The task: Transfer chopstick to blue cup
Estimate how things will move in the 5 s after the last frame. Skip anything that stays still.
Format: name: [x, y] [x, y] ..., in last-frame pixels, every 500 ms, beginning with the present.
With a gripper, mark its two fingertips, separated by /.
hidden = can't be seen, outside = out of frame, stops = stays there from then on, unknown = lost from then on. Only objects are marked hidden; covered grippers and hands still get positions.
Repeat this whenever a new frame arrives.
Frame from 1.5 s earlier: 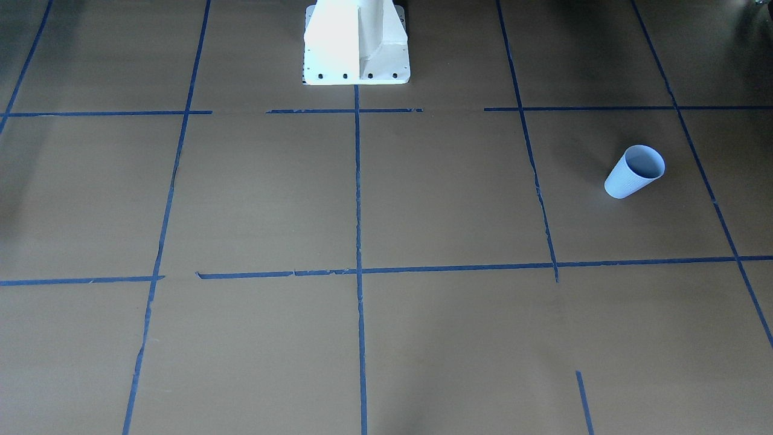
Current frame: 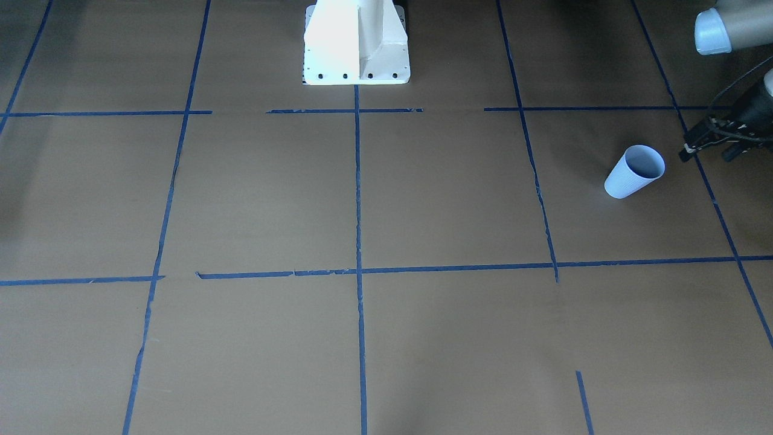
blue cup: [634, 172] [634, 172] [634, 172] [634, 172] [633, 169] [622, 151] [612, 134] [481, 136] [414, 153] [370, 170] [364, 174]
robot's left gripper: [710, 161]/[670, 162] [695, 162]/[655, 163] [685, 170]/[645, 170] [676, 174]/[637, 174] [665, 174]/[635, 173] [642, 161]/[640, 161] [630, 133]/[628, 133] [505, 133]/[503, 133] [402, 155]/[401, 156] [378, 169]/[376, 169] [378, 172]/[373, 173]

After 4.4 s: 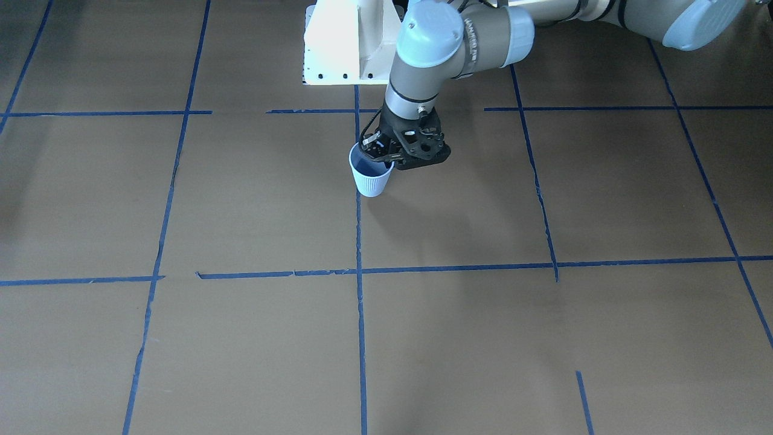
robot's left gripper: [380, 167]/[378, 168] [377, 172]/[374, 172] [391, 171]/[367, 176] [401, 161]/[361, 169] [440, 123]/[397, 128] [509, 126]/[462, 131] [635, 146]/[583, 148] [699, 149]/[645, 149] stops

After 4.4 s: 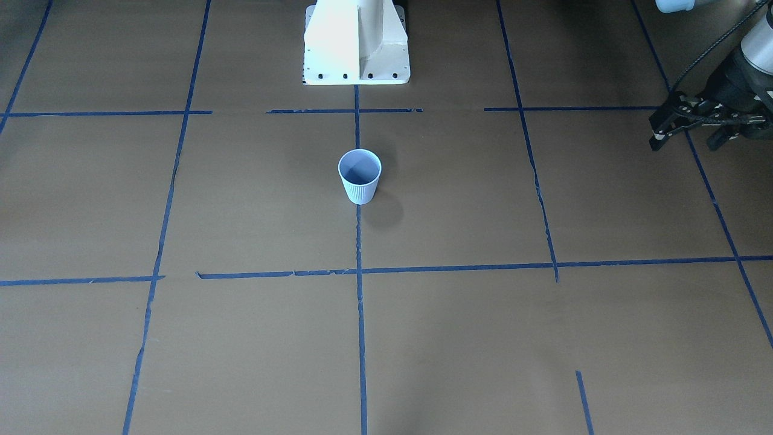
robot's left gripper: [704, 148]/[650, 148] [704, 147]/[650, 147] [704, 146]/[650, 146] [703, 145]/[649, 144] [703, 135]/[648, 134] [702, 132]/[648, 131] [701, 133]/[647, 132] [702, 135]/[648, 134] [708, 134]/[654, 133] [735, 132]/[679, 129] [746, 131]/[689, 128]
robot's right gripper: outside outside outside outside outside outside outside outside outside [230, 158]/[224, 159] [330, 149]/[325, 149]

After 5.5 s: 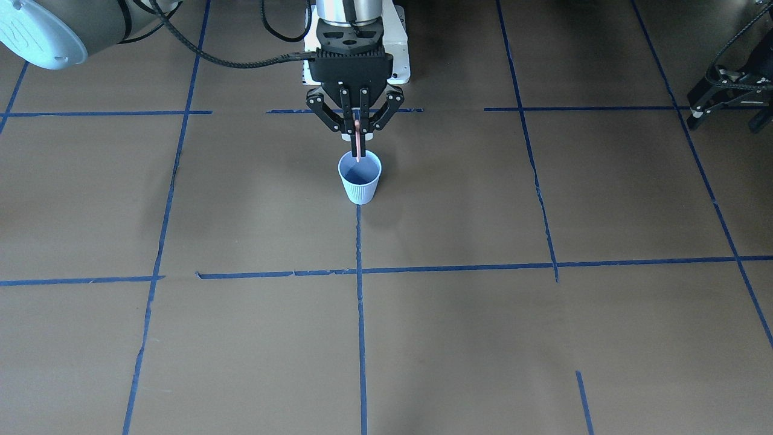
pink chopstick: [358, 140] [360, 163] [362, 185] stops
robot's left gripper: [746, 131]/[689, 128] [747, 129]/[690, 126] [747, 128]/[691, 126] [751, 127]/[695, 125] [764, 121]/[709, 120] outside/[744, 121] outside outside outside outside outside
robot's right gripper: [363, 160]/[358, 160] [370, 162]/[365, 162] [386, 152]/[344, 154] [320, 147]/[262, 149] [150, 167]/[81, 176] outside outside outside outside outside outside

